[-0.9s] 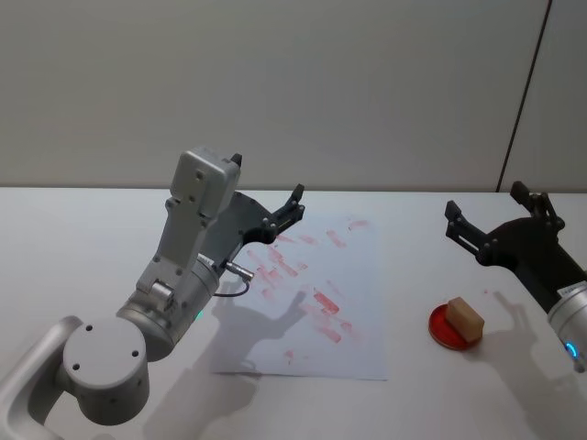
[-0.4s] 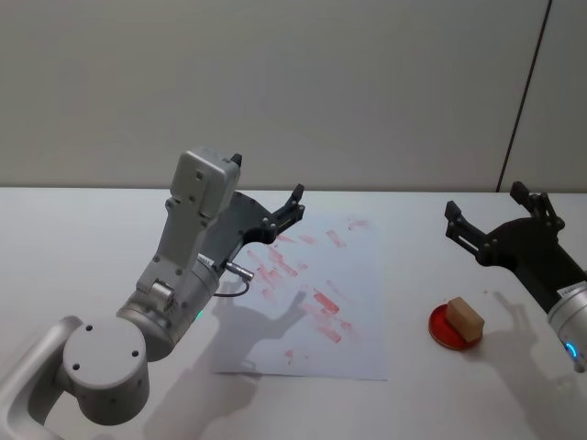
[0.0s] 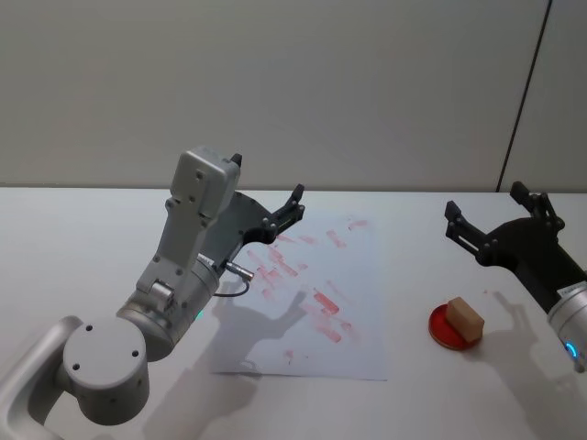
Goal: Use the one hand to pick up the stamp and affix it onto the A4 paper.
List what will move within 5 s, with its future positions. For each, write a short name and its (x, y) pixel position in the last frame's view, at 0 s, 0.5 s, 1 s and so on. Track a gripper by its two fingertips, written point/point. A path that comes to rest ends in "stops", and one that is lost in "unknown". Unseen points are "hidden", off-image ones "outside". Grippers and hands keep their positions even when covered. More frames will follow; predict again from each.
robot's right gripper: (448, 211)/(509, 192) (448, 211)/(509, 192) (468, 226)/(528, 207) (491, 279)/(548, 259) (473, 301)/(526, 277) (454, 316)/(504, 291) (444, 330)/(493, 305) (437, 332)/(485, 307) (440, 328)/(473, 310) (451, 323)/(463, 317) (450, 314)/(461, 308)

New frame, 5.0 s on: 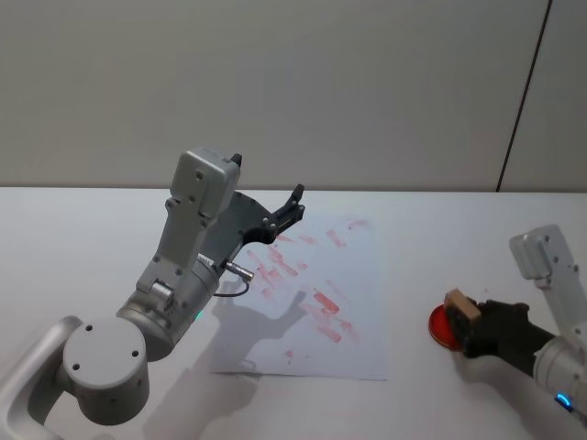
wooden block stamp: (461, 312) (419, 268) (388, 255) (375, 289) (363, 322) (361, 329) (377, 298) (392, 267) (426, 260) (468, 283) (476, 296)
robot's right gripper: (450, 314)/(461, 308) (416, 258)/(427, 252) (355, 253)/(365, 246) (329, 308)/(338, 299) (344, 342)/(353, 333) (344, 352)/(353, 343) (341, 345)/(349, 335) (357, 268)/(367, 260) (420, 263)/(430, 256) (460, 290)/(472, 284) (466, 302)/(477, 295)

